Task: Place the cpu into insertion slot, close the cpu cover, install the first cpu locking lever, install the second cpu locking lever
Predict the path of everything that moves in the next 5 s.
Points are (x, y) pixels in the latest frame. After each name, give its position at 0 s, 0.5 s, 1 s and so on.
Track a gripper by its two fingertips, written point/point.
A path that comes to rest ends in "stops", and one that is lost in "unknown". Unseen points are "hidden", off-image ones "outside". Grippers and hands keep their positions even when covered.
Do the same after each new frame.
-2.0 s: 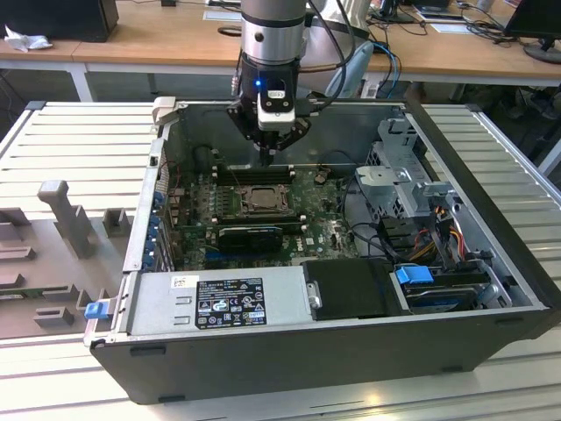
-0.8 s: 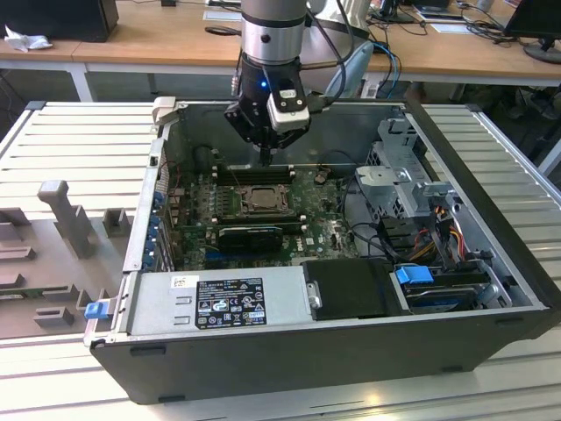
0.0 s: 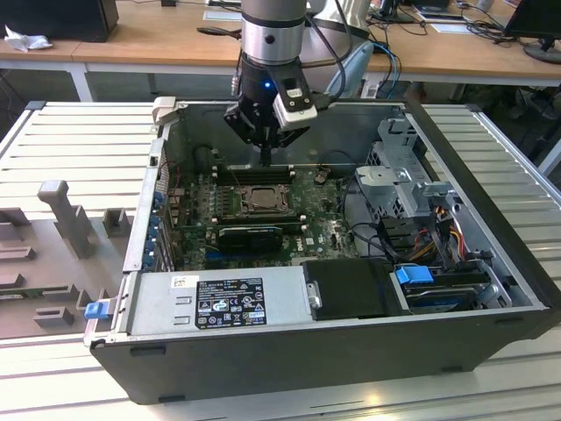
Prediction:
gripper: (266, 165)/(265, 165) (265, 165)/(265, 165) (265, 165)/(265, 165) (265, 165)/(265, 165) (257, 163)/(256, 163) (254, 163)/(254, 163) (253, 163)/(252, 163) (250, 163)/(250, 163) (246, 163)/(245, 163) (240, 167)/(239, 167) (225, 171)/(225, 171)

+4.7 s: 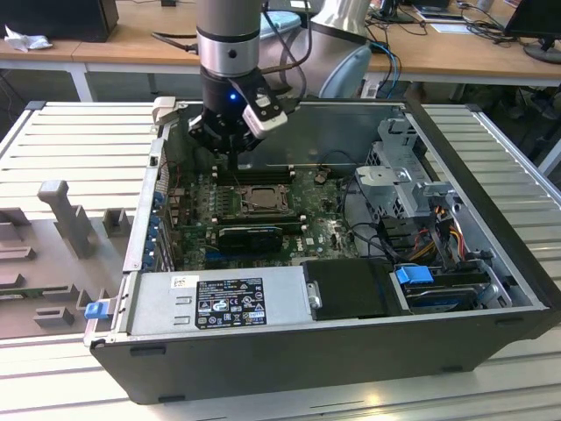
gripper: (236, 169)/(235, 169) (222, 171)/(221, 171) (219, 169)/(219, 169) (220, 167)/(220, 167) (222, 167)/(222, 167) (225, 166)/(225, 167) (227, 165)/(227, 165) (230, 165)/(230, 165) (233, 165)/(233, 165) stops

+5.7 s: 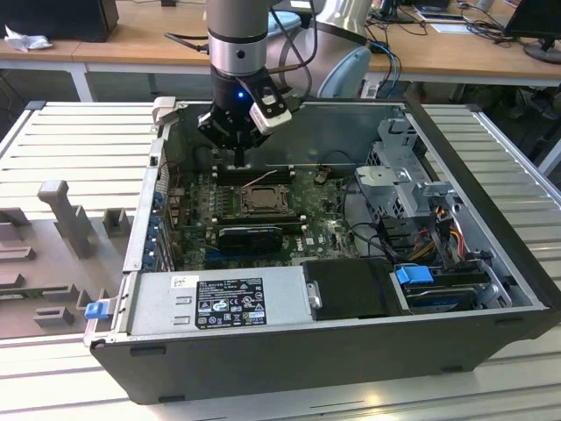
gripper: (240, 165)/(239, 165) (242, 165)/(242, 165) (244, 165)/(243, 165) (248, 166)/(247, 166) (249, 165)/(248, 165) (249, 167)/(248, 168) (250, 171)/(250, 171) (255, 174)/(254, 174) (260, 174)/(259, 174) (265, 176)/(265, 176) (269, 177)/(269, 177)

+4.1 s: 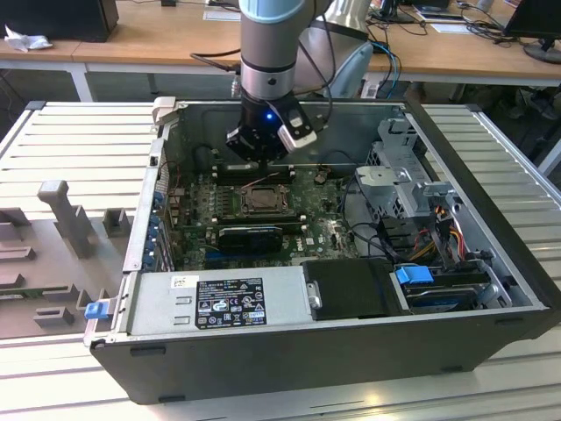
gripper: (261, 175)/(261, 175) (266, 176)/(266, 176) (270, 177)/(269, 177) (270, 179)/(269, 179) (270, 180)/(269, 180) (271, 182)/(270, 182) (271, 183)/(270, 183) (271, 184)/(271, 184) (271, 185)/(270, 185) (271, 185)/(270, 185) (271, 179)/(271, 179)

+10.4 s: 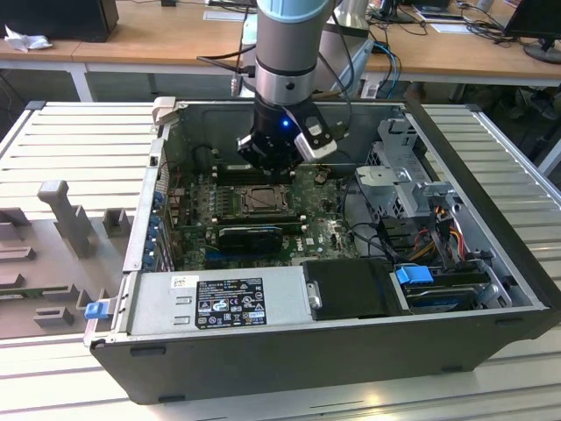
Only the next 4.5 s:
gripper: (274, 184)/(274, 184) (274, 187)/(274, 187) (275, 192)/(275, 192) (276, 198)/(275, 198) (274, 203)/(274, 203) (271, 203)/(271, 203) (264, 203)/(264, 203) (258, 207)/(258, 207) (257, 211)/(256, 211) (248, 212)/(248, 212)

